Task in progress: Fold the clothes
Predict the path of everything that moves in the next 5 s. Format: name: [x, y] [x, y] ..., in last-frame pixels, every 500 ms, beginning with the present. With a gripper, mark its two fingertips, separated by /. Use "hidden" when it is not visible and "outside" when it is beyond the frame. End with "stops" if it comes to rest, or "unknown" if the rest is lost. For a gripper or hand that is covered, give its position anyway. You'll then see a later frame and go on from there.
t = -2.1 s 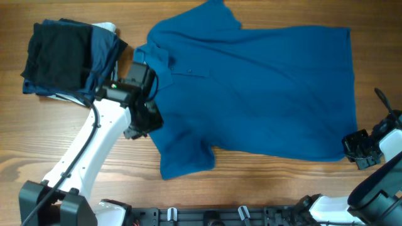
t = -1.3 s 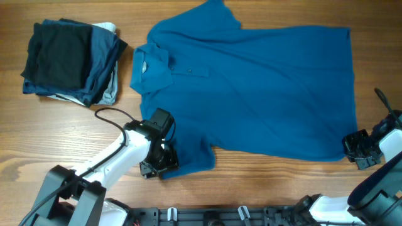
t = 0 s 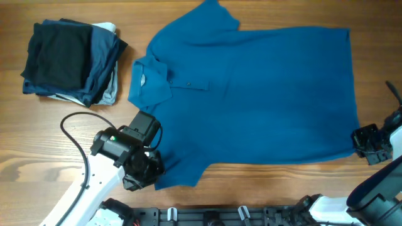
blue polo shirt: [245, 95] [245, 83] [245, 73] stops
robot's left gripper: [157, 181]/[157, 181] [158, 122]/[158, 122] [152, 78]/[152, 78] [159, 72]/[159, 72] [162, 76]/[162, 76] [146, 57]/[172, 52] [131, 68]/[135, 66] [120, 76]/[146, 58] stops
robot's right gripper: [356, 150]/[356, 150] [368, 117]/[368, 117] [346, 94]/[346, 94] [344, 88]/[344, 89] [343, 91]/[343, 92] [338, 68]/[358, 83] [252, 81]/[263, 75] [218, 98]/[222, 90] [220, 104]/[224, 96] [218, 103]/[221, 97] [218, 89]/[219, 86]

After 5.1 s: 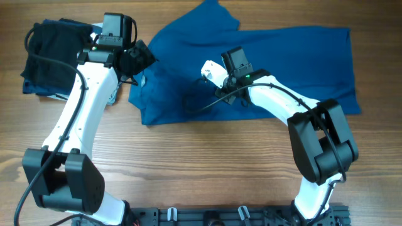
robot's right gripper: [218, 87]/[218, 86] [216, 84]/[217, 83] [214, 80]/[224, 67] [244, 97]/[244, 97] [249, 95]/[249, 95] [249, 93]/[250, 93] [249, 96]/[250, 96] [265, 77]/[265, 77] [276, 82]/[276, 82] [276, 85]/[276, 85] [306, 76]/[306, 76]

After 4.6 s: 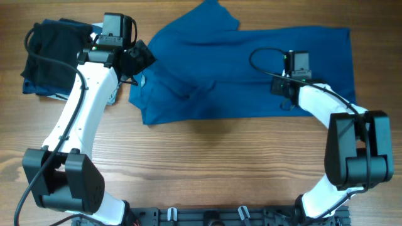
robot's right gripper: [282, 83]/[283, 83] [309, 74]/[310, 74] [311, 92]/[311, 92] [318, 70]/[324, 72] [342, 103]/[349, 107] [348, 116]/[351, 119] [350, 75]/[370, 88] [203, 91]/[216, 72] [194, 102]/[201, 79] [190, 102]/[195, 81] [191, 96]/[191, 94]

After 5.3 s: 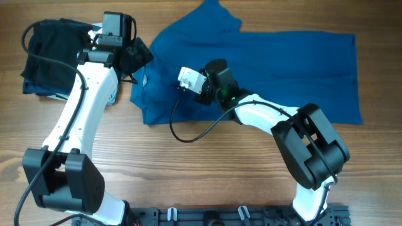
robot's left gripper: [116, 73]/[143, 55] [116, 73]/[142, 55] [116, 73]/[142, 55] [158, 57]/[158, 57] [180, 72]/[180, 72] [182, 53]/[183, 53] [174, 65]/[174, 65] [175, 60]/[175, 60] [156, 40]/[156, 40] [154, 93]/[154, 93] [157, 108]/[157, 108]
robot's right gripper: [189, 80]/[190, 79] [200, 69]/[200, 68] [208, 63]/[221, 50] [294, 48]/[320, 48] [339, 74]/[372, 83] [339, 74]/[372, 83] [339, 74]/[372, 83] [339, 74]/[372, 83] [341, 68]/[374, 78] [326, 102]/[337, 106] [339, 108]/[341, 109]

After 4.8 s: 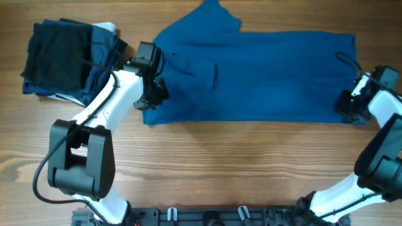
blue polo shirt: [245, 75] [246, 75] [255, 83] [255, 84] [256, 86] [255, 87] [255, 88] stops
robot's left gripper: [156, 101]/[156, 101] [157, 117]/[157, 117] [173, 139]/[173, 139] [170, 145]/[170, 145] [177, 105]/[178, 105] [178, 31]/[180, 31] [186, 54]/[189, 54] [185, 62]/[186, 62] [184, 2]/[186, 3] [193, 40]/[193, 40] [176, 56]/[176, 56]
robot's right gripper: [338, 108]/[341, 110] [343, 108]/[344, 109] [356, 120]/[358, 121] [357, 102]/[359, 103] [360, 123]/[360, 123] [361, 60]/[362, 60] [337, 79]/[339, 80] [346, 94]/[346, 94] [370, 55]/[401, 70] [374, 57]/outside [375, 57]/outside

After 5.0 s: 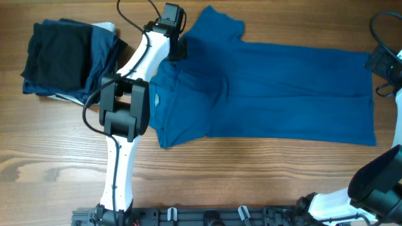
robot's left gripper: [176, 56]/[176, 56] [163, 64]/[163, 64] [169, 1]/outside [188, 18]/[202, 18] [194, 17]/[209, 18] [193, 17]/[207, 18] [192, 25]/[202, 27] [185, 18]/[200, 22] [193, 26]/[196, 27] [188, 31]/[188, 31] [183, 38]/[183, 38]
robot's right gripper: [375, 57]/outside [375, 57]/outside [375, 56]/outside [348, 41]/[377, 50] [336, 48]/[365, 50] [335, 48]/[360, 54] [335, 48]/[358, 55] [335, 48]/[358, 55] [339, 49]/[353, 53] [343, 50]/[343, 50] [343, 45]/[343, 45]

